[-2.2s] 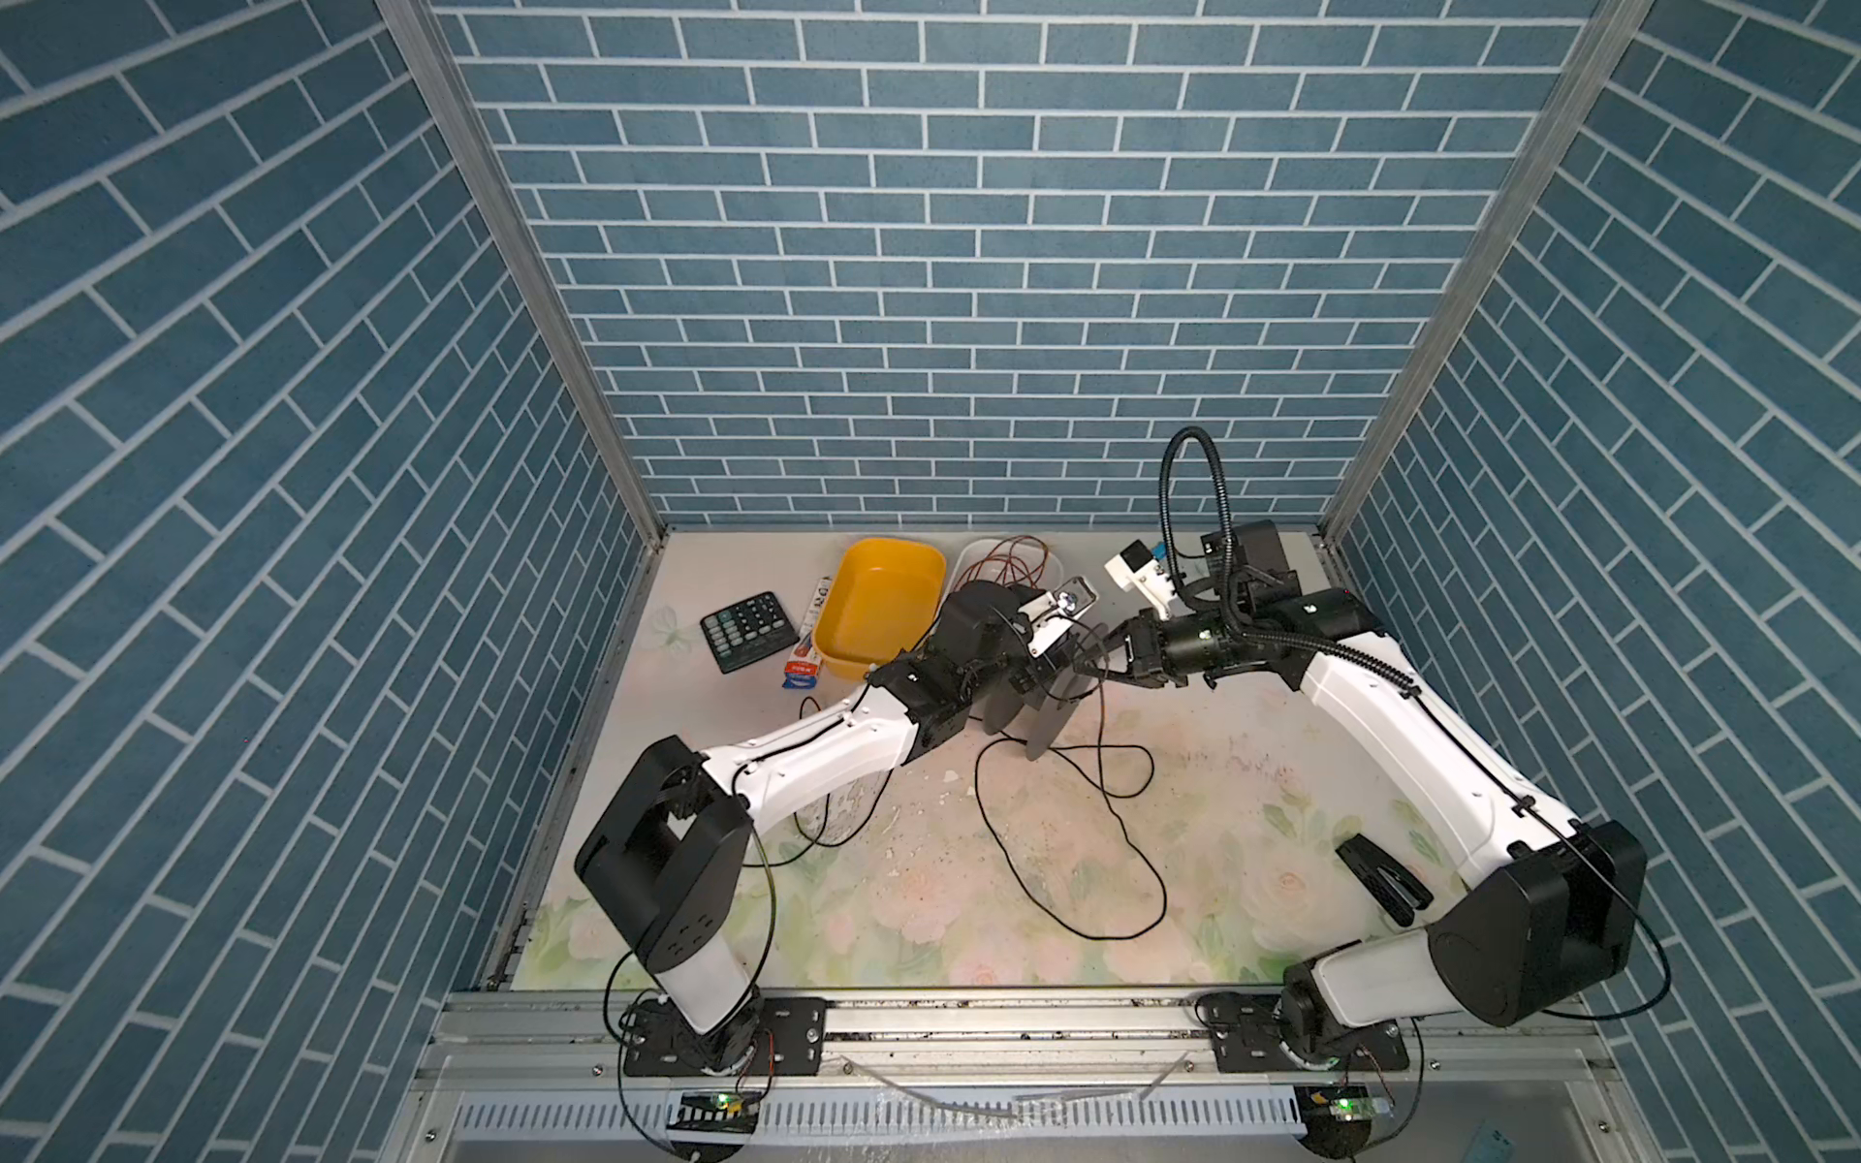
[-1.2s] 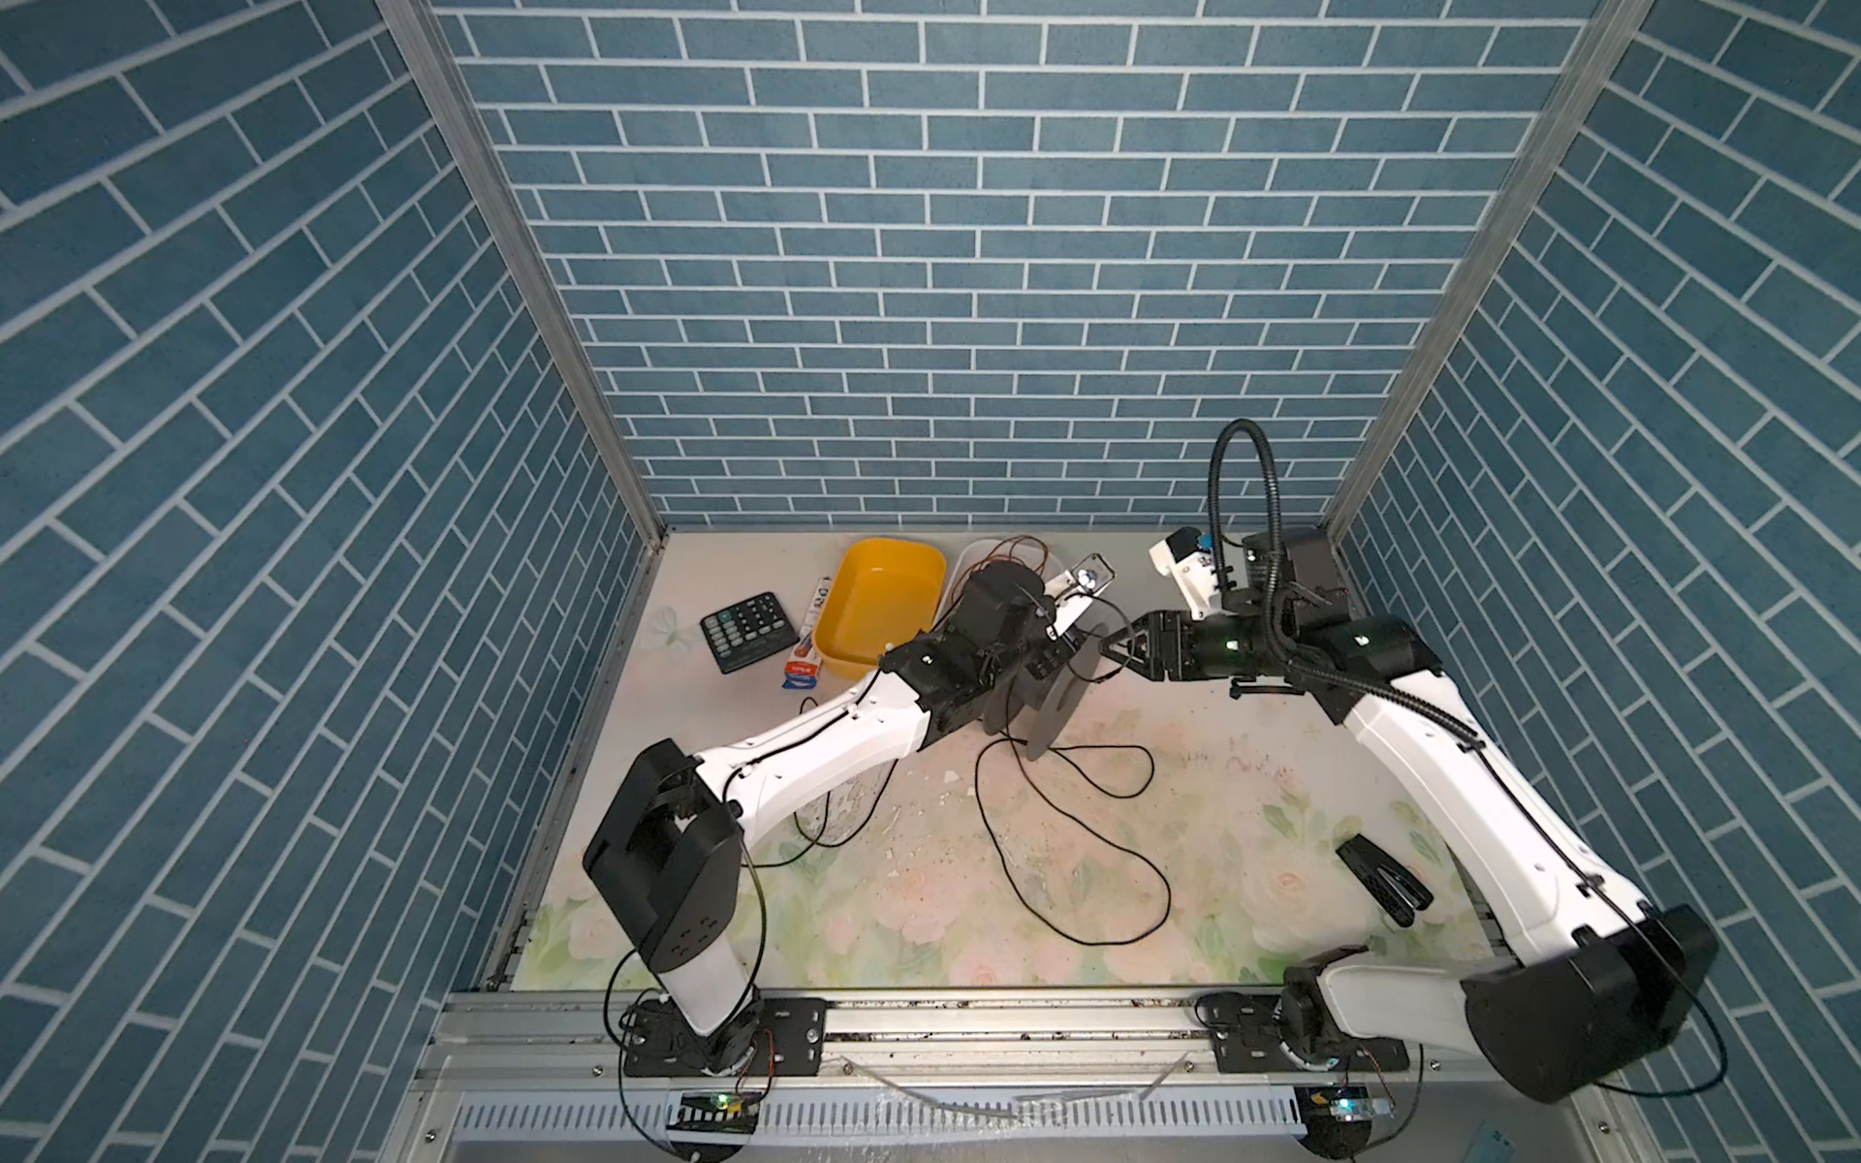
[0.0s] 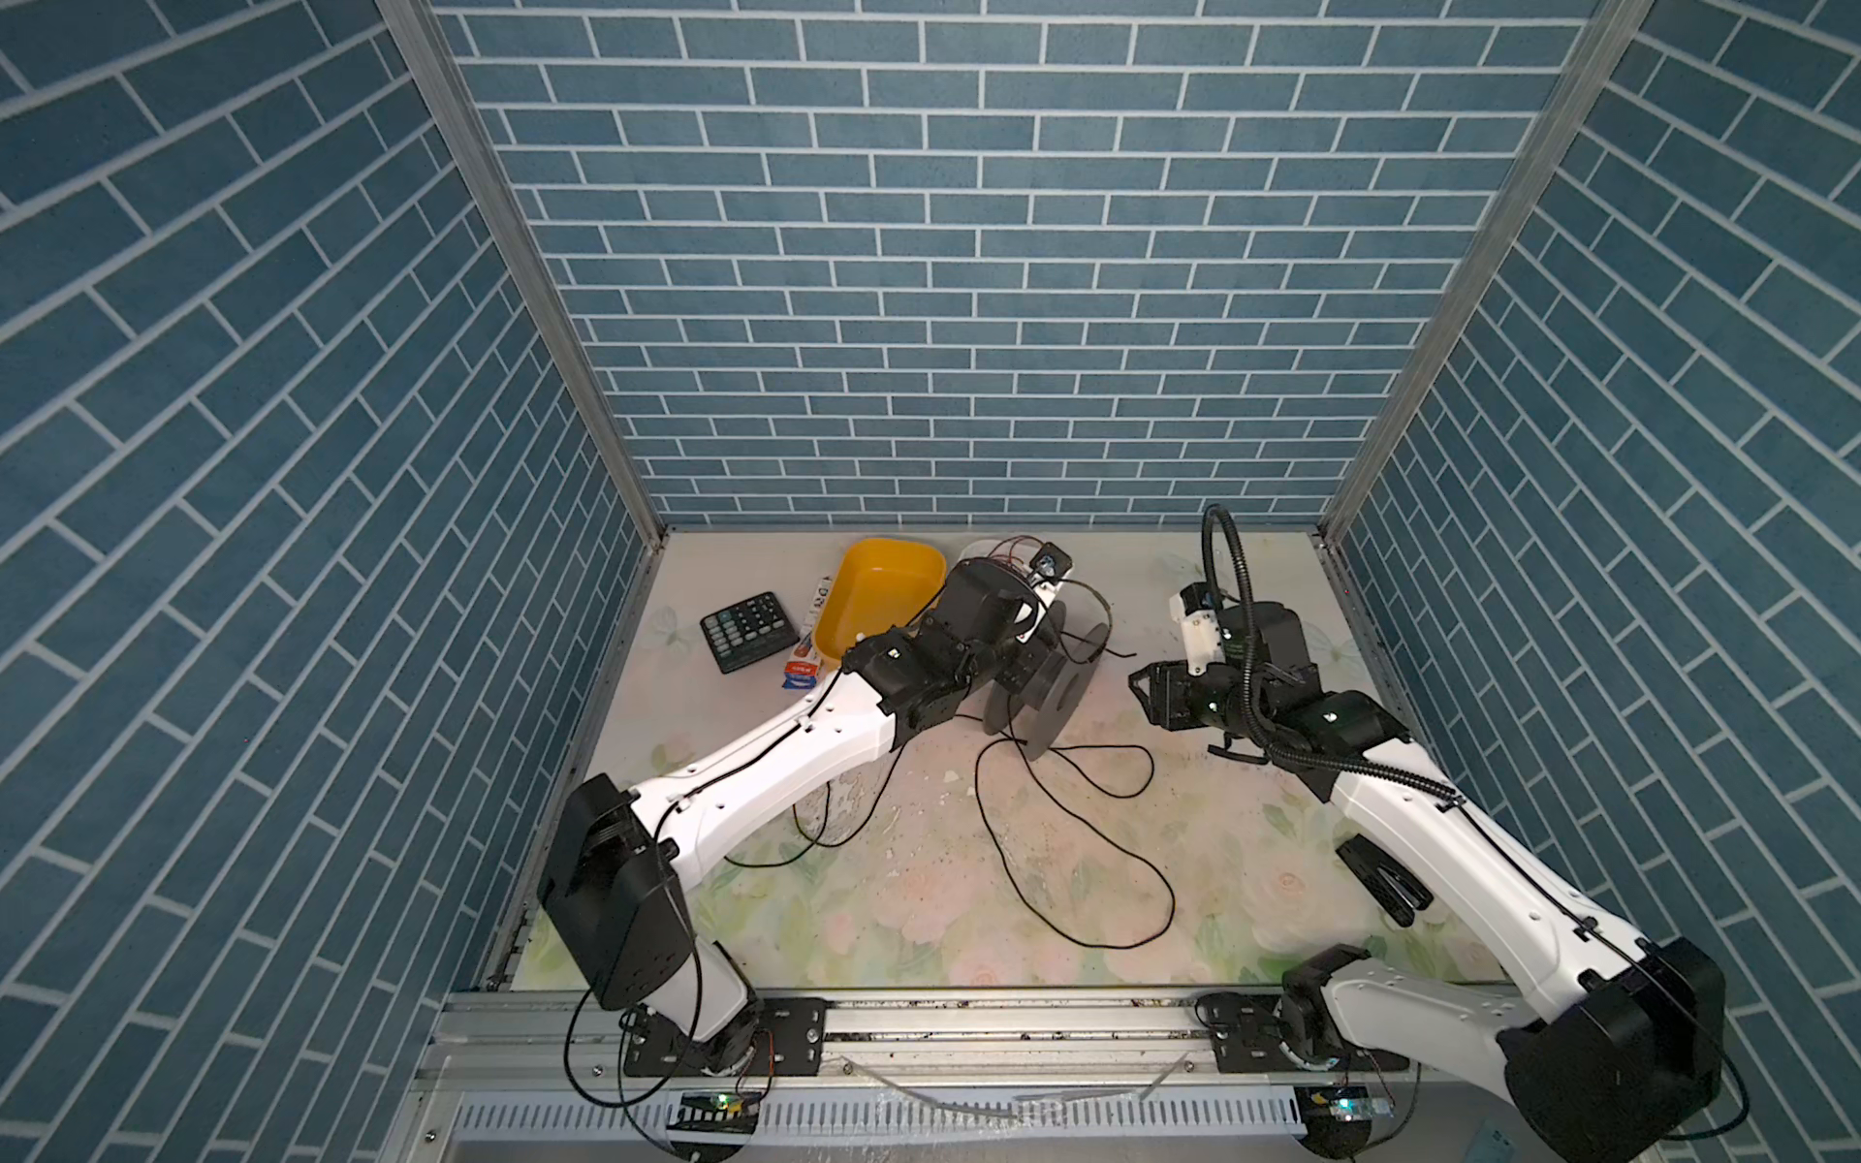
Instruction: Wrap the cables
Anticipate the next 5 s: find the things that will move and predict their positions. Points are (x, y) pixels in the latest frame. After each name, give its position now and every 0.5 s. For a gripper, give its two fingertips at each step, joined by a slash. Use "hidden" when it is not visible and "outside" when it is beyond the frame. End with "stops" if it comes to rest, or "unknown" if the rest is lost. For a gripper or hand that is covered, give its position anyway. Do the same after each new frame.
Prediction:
robot's left gripper: (1017, 606)/(1048, 632) (1000, 608)/(1039, 636) (1004, 615)/(1043, 643) (1012, 625)/(1049, 653) (1004, 619)/(1039, 649) (993, 636)/(1030, 665) (990, 633)/(1027, 662) (991, 634)/(1028, 663) (997, 634)/(1033, 663) (992, 629)/(1032, 665) (987, 619)/(1035, 675)
robot's right gripper: (1131, 681)/(1168, 677) (1112, 679)/(1148, 663) (1107, 668)/(1135, 649) (1116, 652)/(1118, 651) (1119, 637)/(1120, 636) (1140, 624)/(1194, 622) (1125, 614)/(1147, 644) (1116, 608)/(1121, 638) (1109, 617)/(1109, 632) (1107, 618)/(1107, 619) (1107, 593)/(1107, 595)

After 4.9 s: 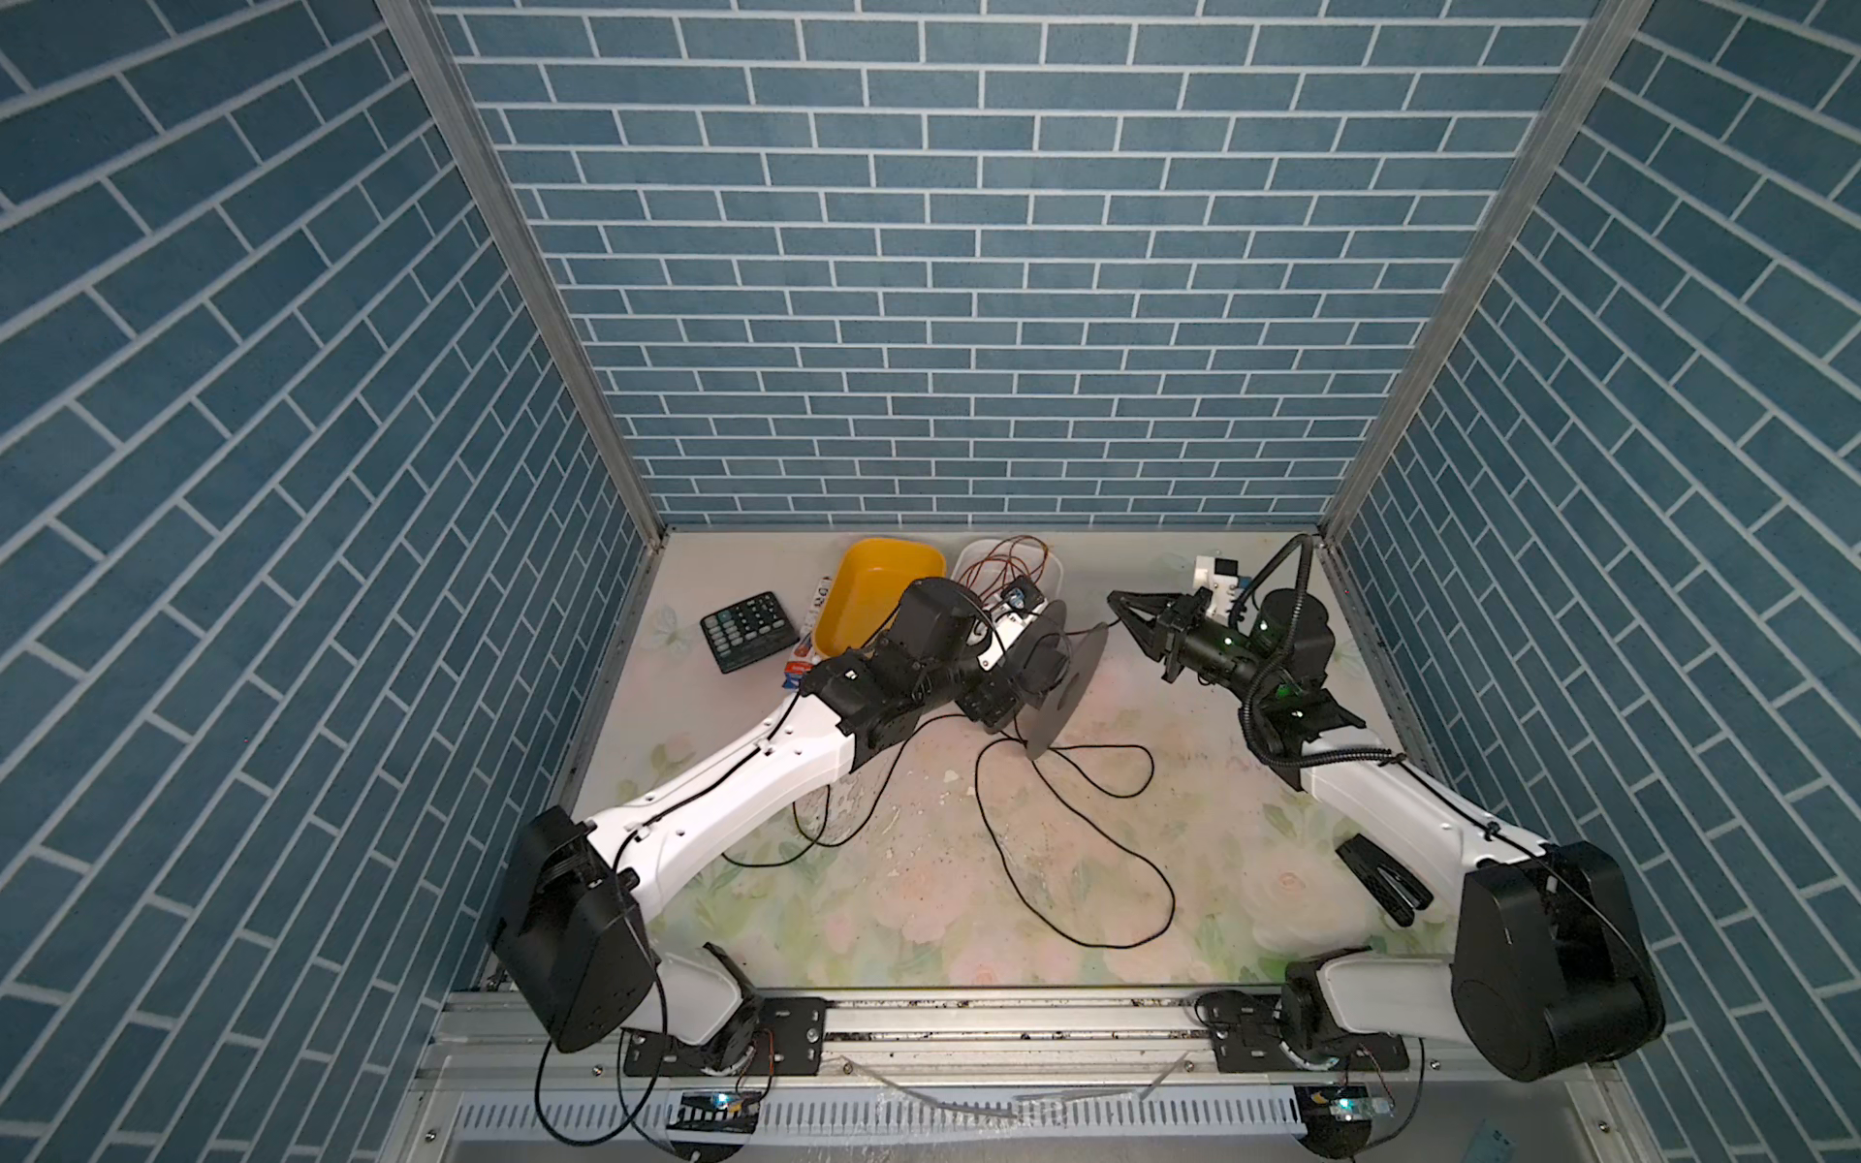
robot's left gripper: (984, 623)/(1031, 674) (1016, 608)/(1057, 661) (1051, 631)/(1053, 633) (1020, 601)/(1023, 602) (1015, 604)/(1018, 604) (1011, 613)/(1014, 613) (994, 613)/(1019, 609) (943, 593)/(1013, 594) (941, 603)/(1005, 630) (964, 627)/(1019, 666) (989, 636)/(1036, 677)
robot's right gripper: (1110, 597)/(1109, 598) (1106, 587)/(1106, 588) (1106, 591)/(1106, 610) (1099, 651)/(1136, 647) (1005, 719)/(1049, 687) (997, 668)/(1015, 660) (1033, 650)/(1034, 649) (1080, 642)/(1082, 641) (1081, 700)/(1082, 699) (1089, 709)/(1089, 709) (1068, 707)/(1069, 706)

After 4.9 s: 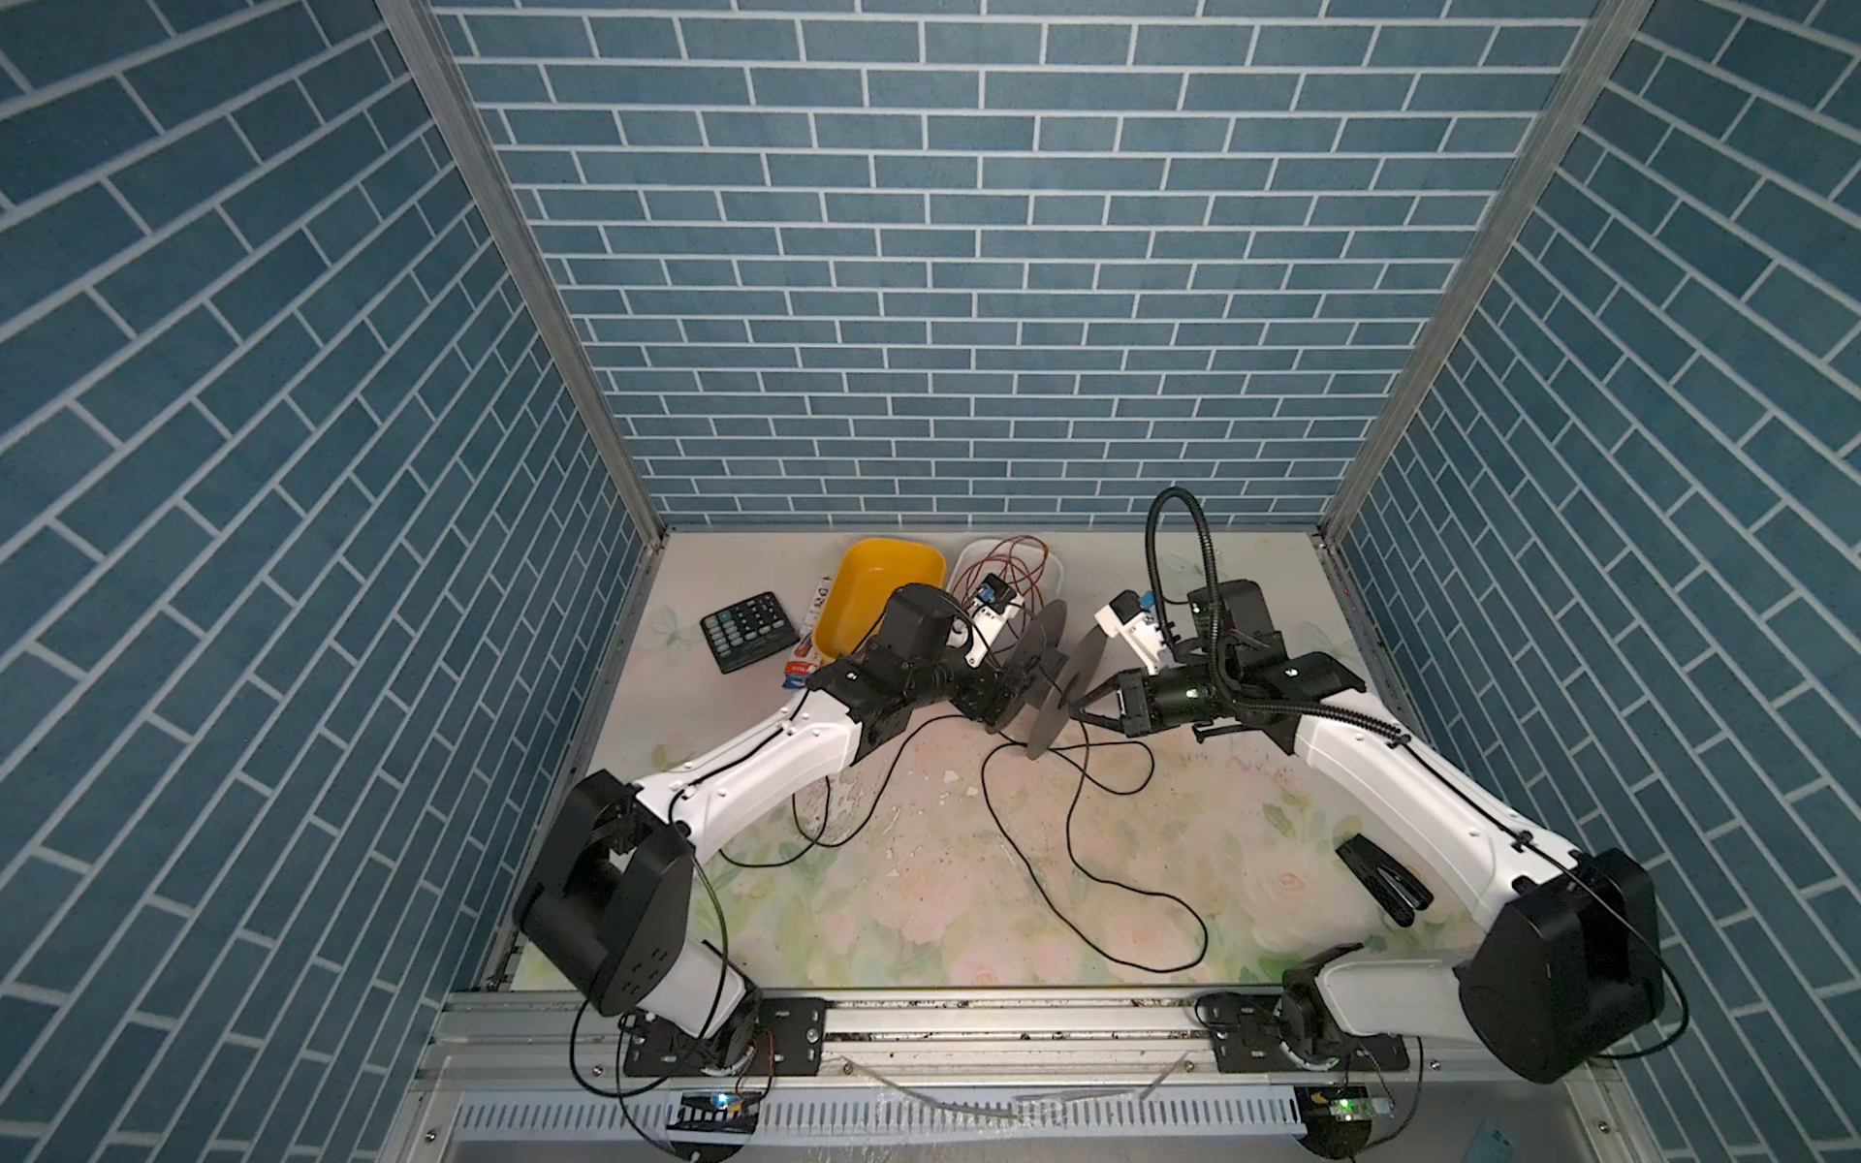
gray spool: (1047, 675) (1047, 672) (1053, 659) (1058, 652) (1058, 645) (1058, 639) (1029, 605) (945, 611) (922, 628) (916, 644) (918, 662)
black cable: (986, 794) (986, 794) (986, 794) (986, 793) (986, 789) (986, 786) (983, 770) (980, 762) stops
robot's left gripper: (983, 638)/(1032, 679) (1006, 635)/(1045, 670) (1019, 616)/(1047, 640) (1037, 618)/(1048, 628) (1043, 623)/(1046, 626) (1044, 625)/(1047, 628) (1010, 566)/(1015, 568) (921, 571)/(926, 571) (888, 593)/(894, 593) (884, 608)/(889, 608) (886, 638)/(891, 638)
robot's right gripper: (1072, 711)/(1073, 711) (1066, 684)/(1066, 684) (1062, 675)/(1063, 675) (1072, 670)/(1073, 670) (1075, 663)/(1076, 663) (1082, 648)/(1107, 650) (1076, 719)/(1119, 695) (1056, 754)/(1096, 719) (1012, 757)/(1040, 722) (1020, 729)/(1021, 727) (1057, 615)/(1059, 614)

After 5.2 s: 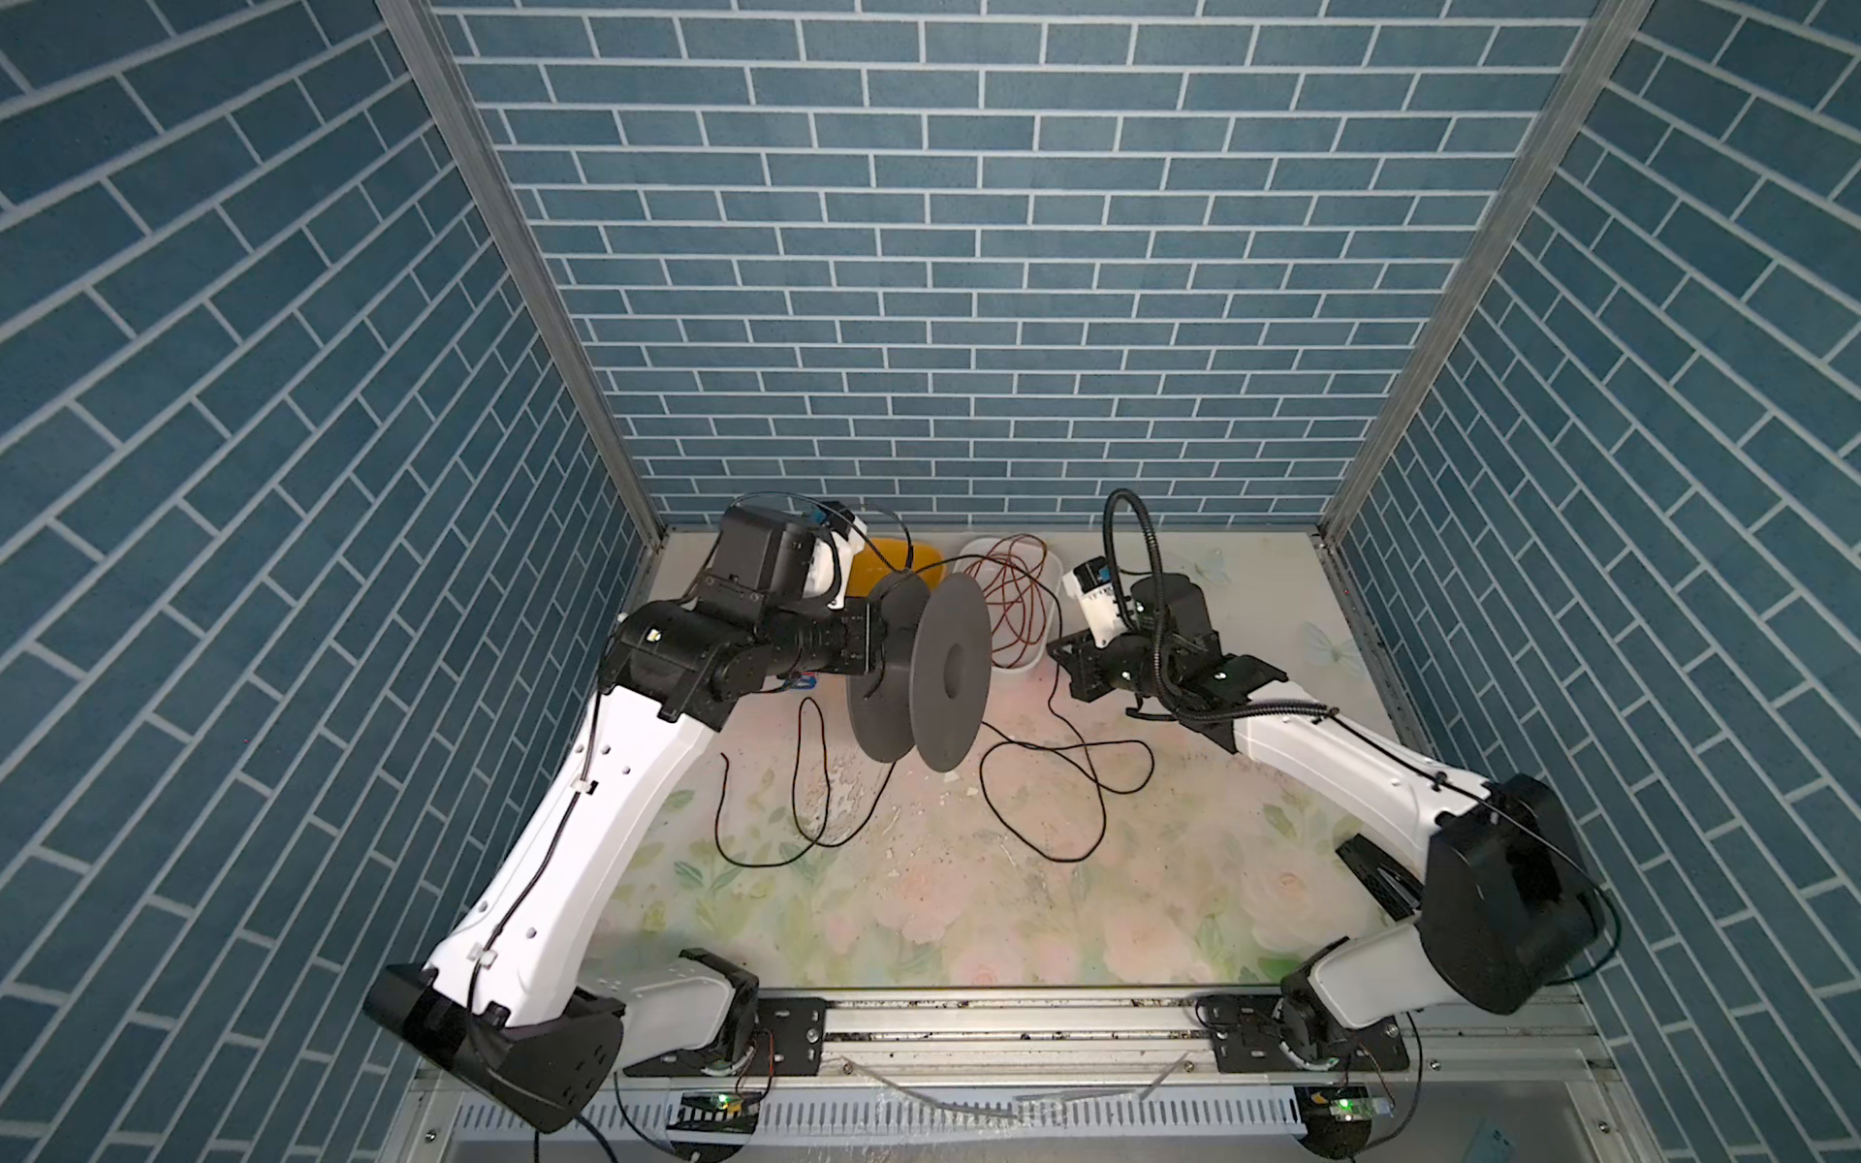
gray spool: (919, 669) (929, 619) (932, 583) (925, 576) (911, 577) (893, 579) (887, 628) (881, 678) (893, 689) (918, 675) (936, 666)
black cable: (971, 756) (965, 755) (965, 750) (964, 751) (956, 753) (948, 756) (939, 754) (931, 751) stops
robot's left gripper: (883, 629)/(888, 629) (882, 576)/(887, 577) (884, 545)/(890, 545) (876, 543)/(881, 542) (868, 545)/(873, 543) (843, 555)/(847, 553) (813, 597)/(819, 596) (846, 643)/(852, 643) (879, 663)/(884, 664) (901, 649)/(907, 650) (907, 613)/(912, 614)
robot's right gripper: (1047, 648)/(1048, 648) (1008, 706)/(1020, 699) (992, 736)/(1014, 714) (996, 704)/(1016, 686) (991, 711)/(992, 710) (953, 772)/(955, 771) (910, 764)/(911, 761) (961, 659)/(962, 657) (978, 619)/(979, 618) (995, 649)/(1005, 641) (1021, 707)/(1049, 684)

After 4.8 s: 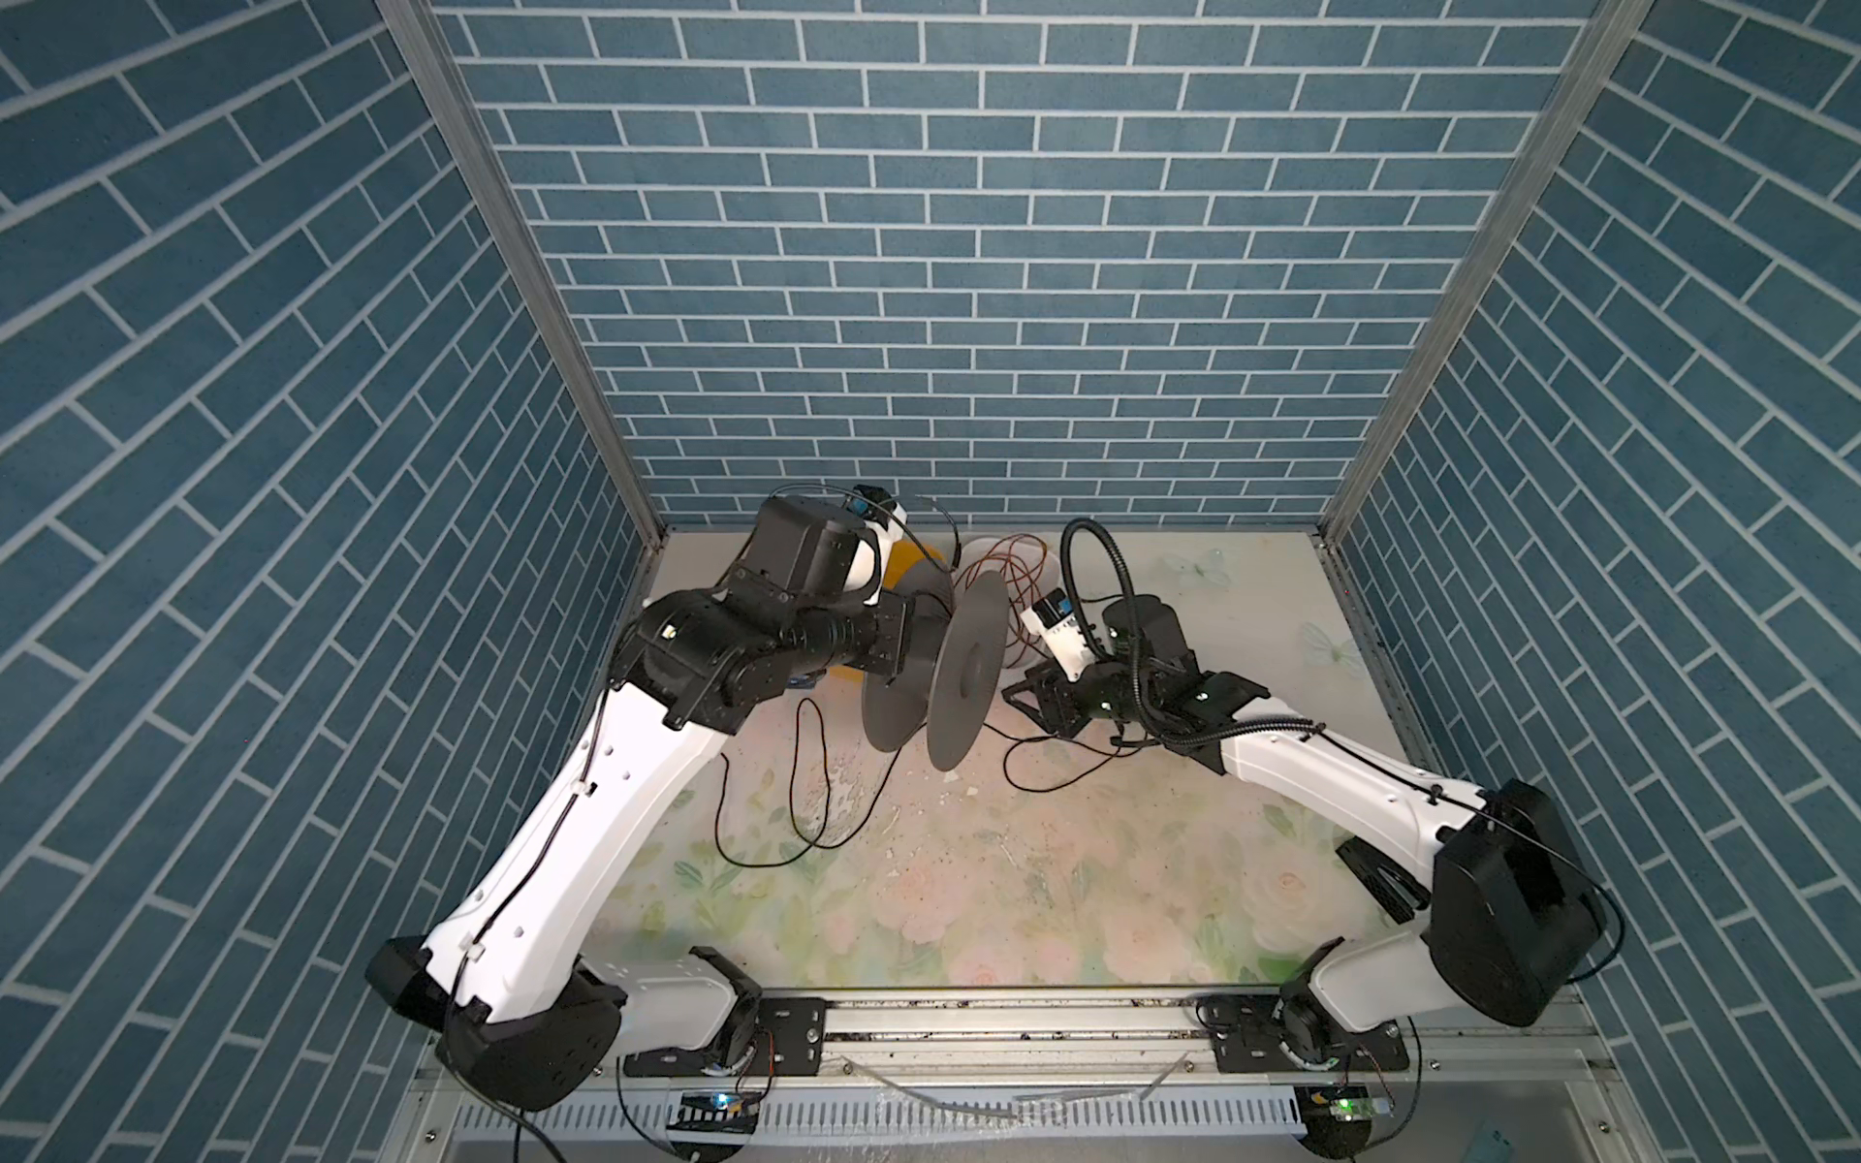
gray spool: (933, 666) (939, 667) (945, 669) (949, 656) (936, 637) (905, 626) (894, 647) (895, 673) (896, 700) (910, 715) (922, 713)
robot's left gripper: (905, 615)/(911, 617) (913, 610)/(918, 611) (913, 617)/(918, 619) (903, 610)/(908, 611) (891, 600)/(896, 599) (849, 598)/(853, 596) (858, 619)/(864, 618) (866, 630)/(871, 630) (878, 649)/(883, 650) (895, 652)/(901, 653) (907, 647)/(912, 649)
robot's right gripper: (1005, 694)/(1026, 676) (1043, 709)/(1087, 675) (1044, 684)/(1086, 654) (1054, 670)/(1055, 669) (1021, 721)/(1023, 720) (972, 763)/(973, 761) (948, 716)/(950, 714) (954, 683)/(959, 677) (971, 645)/(979, 637) (1010, 624)/(1016, 619) (1006, 637)/(1031, 622)

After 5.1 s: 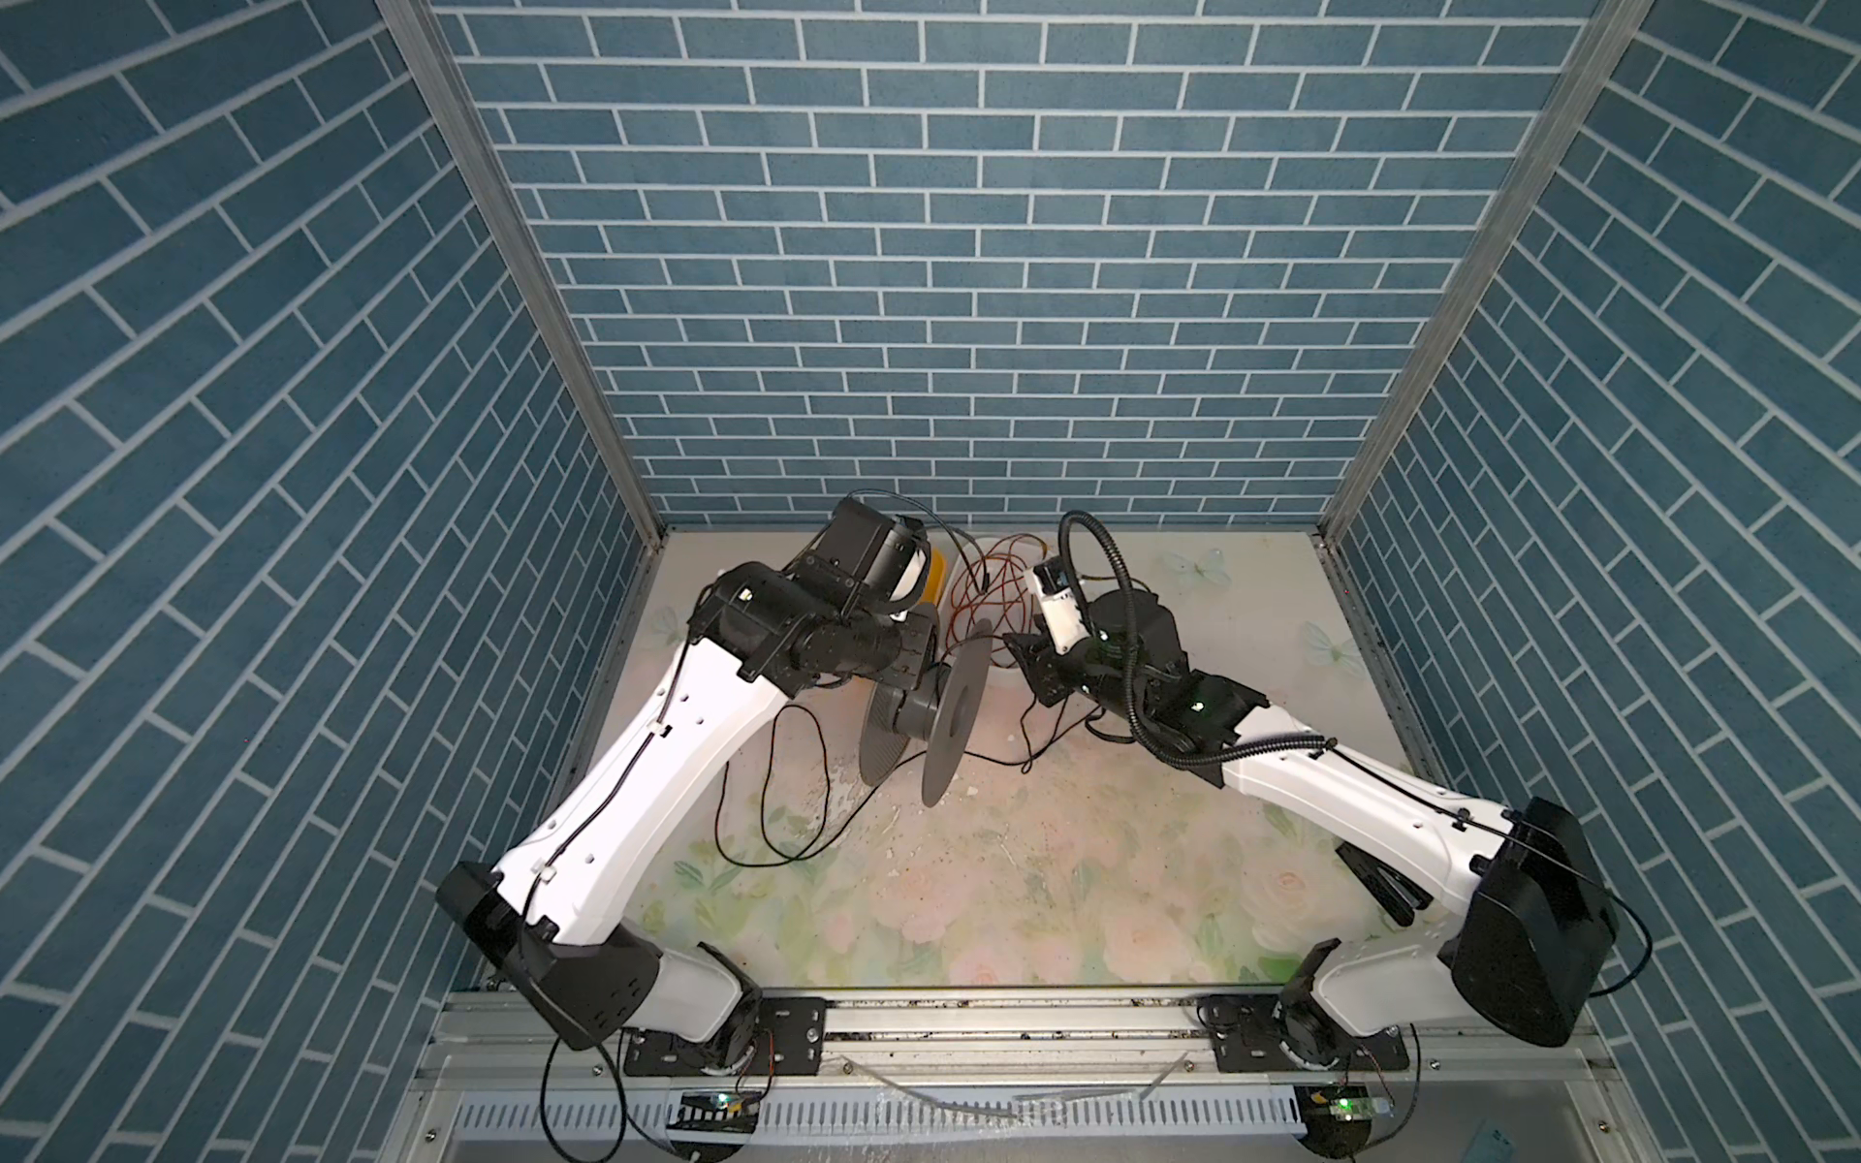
gray spool: (925, 712) (928, 715) (930, 715) (937, 717) (944, 718) (954, 698) (963, 665) (966, 639) (961, 623) (940, 612) (905, 636)
black cable: (916, 747) (919, 747) (919, 747) (919, 747) (917, 744) (920, 743) (927, 746) (930, 749) (930, 754) (920, 767) (893, 791)
robot's left gripper: (909, 649)/(914, 650) (910, 654)/(916, 655) (914, 657)/(919, 658) (921, 658)/(926, 659) (923, 660)/(928, 661) (932, 633)/(937, 634) (929, 597)/(934, 597) (929, 594)/(934, 594) (922, 581)/(927, 581) (897, 577)/(902, 576) (855, 608)/(860, 607)
robot's right gripper: (1005, 638)/(1034, 621) (1039, 640)/(1087, 620) (1098, 651)/(1149, 626) (1039, 736)/(1071, 706) (1048, 655)/(1050, 655) (1044, 678)/(1056, 673) (1047, 729)/(1075, 712) (1034, 720)/(1056, 707) (1034, 725)/(1036, 724) (1012, 776)/(1013, 775) (961, 791)/(962, 789)

